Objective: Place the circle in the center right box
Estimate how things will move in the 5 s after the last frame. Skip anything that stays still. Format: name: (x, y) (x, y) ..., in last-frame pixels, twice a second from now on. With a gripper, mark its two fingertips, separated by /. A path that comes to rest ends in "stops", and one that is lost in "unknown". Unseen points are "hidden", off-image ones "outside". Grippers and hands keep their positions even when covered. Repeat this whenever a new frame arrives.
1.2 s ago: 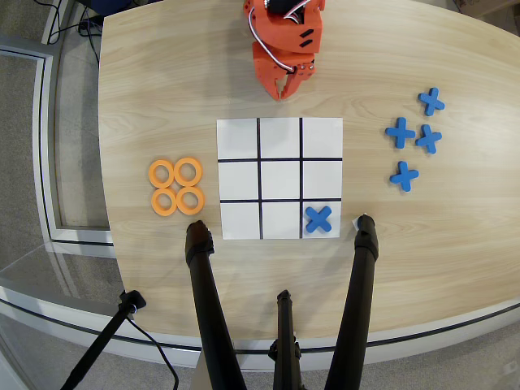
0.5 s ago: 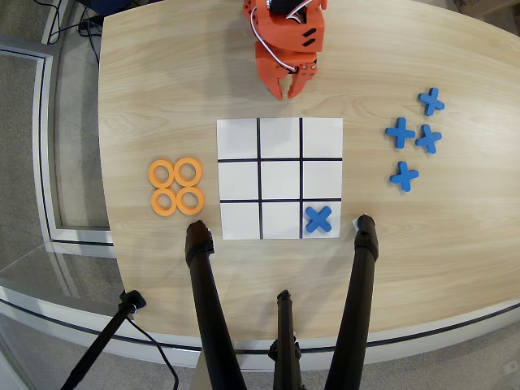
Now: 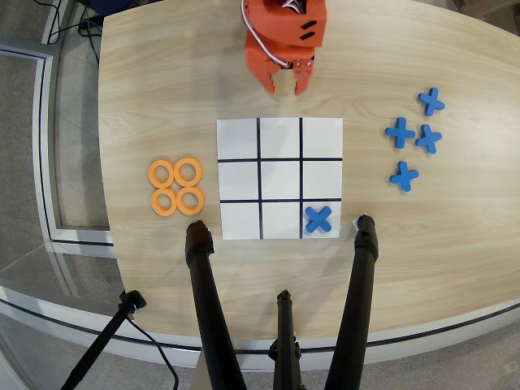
orange ring: (188, 171) hidden hidden hidden hidden hidden hidden (186, 166) (191, 159) (221, 170) (229, 178)
gripper: (277, 93)/(294, 95) (245, 139)/(263, 144) (226, 162)/(241, 169) (203, 177)/(217, 186) (193, 173)/(206, 183) (194, 171)/(206, 180) (195, 171)/(208, 179) (196, 166)/(209, 173) (204, 154)/(207, 155) (234, 170)/(237, 171) (266, 187)/(270, 188)

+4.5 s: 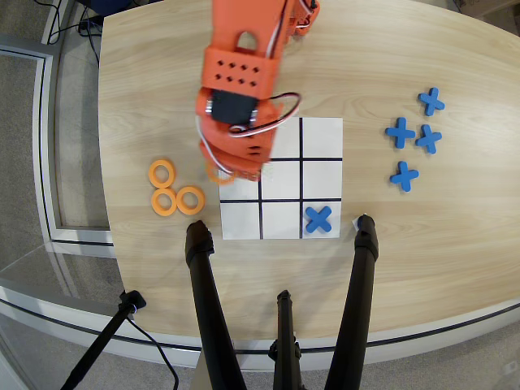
orange ring: (221, 170) (229, 178) (233, 182) (234, 181) (237, 179) stops
gripper: (234, 170)/(237, 171) (266, 187)/(270, 188) (246, 183)/(249, 184) (251, 179)/(254, 180) (252, 177)/(259, 179) (239, 185)/(253, 190) (280, 119)/(295, 120) (289, 107)/(300, 107) (289, 98)/(289, 98) (276, 97)/(276, 97) (215, 61)/(215, 61)

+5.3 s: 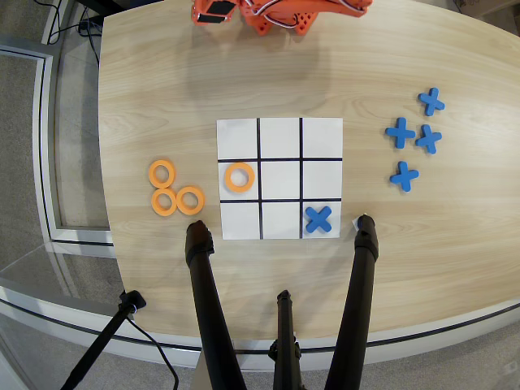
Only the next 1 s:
gripper: (204, 19)/(204, 19) (206, 7)/(206, 7) (205, 11)/(205, 11)

